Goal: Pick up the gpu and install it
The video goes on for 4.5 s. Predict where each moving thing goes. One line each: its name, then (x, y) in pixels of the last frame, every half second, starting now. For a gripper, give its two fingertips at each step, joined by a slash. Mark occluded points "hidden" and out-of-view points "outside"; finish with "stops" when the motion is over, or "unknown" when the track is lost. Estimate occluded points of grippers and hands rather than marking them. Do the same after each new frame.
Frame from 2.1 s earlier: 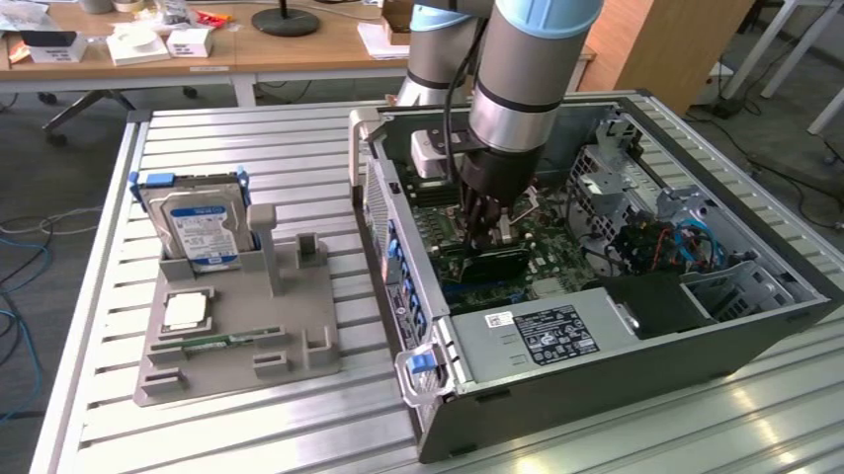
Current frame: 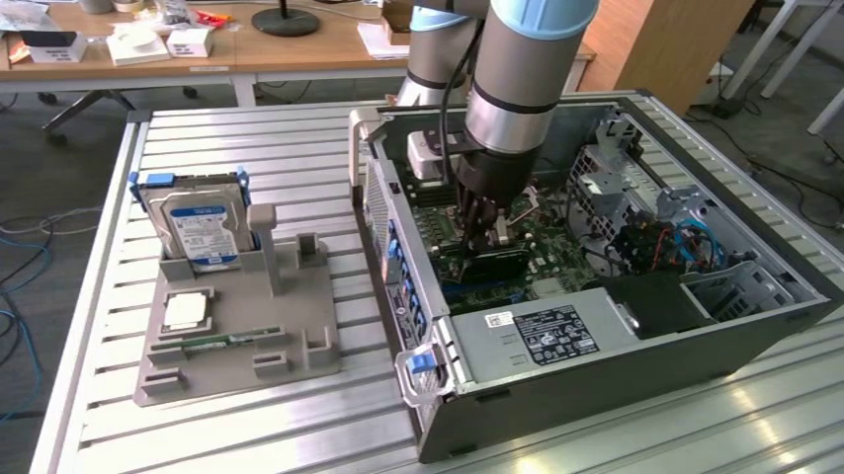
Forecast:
gripper: (468, 257)/(468, 258) (468, 257)/(468, 257) (470, 250)/(470, 250) (471, 244)/(471, 244) (472, 242)/(472, 242) (476, 241)/(476, 241) (481, 240)/(481, 240) stops

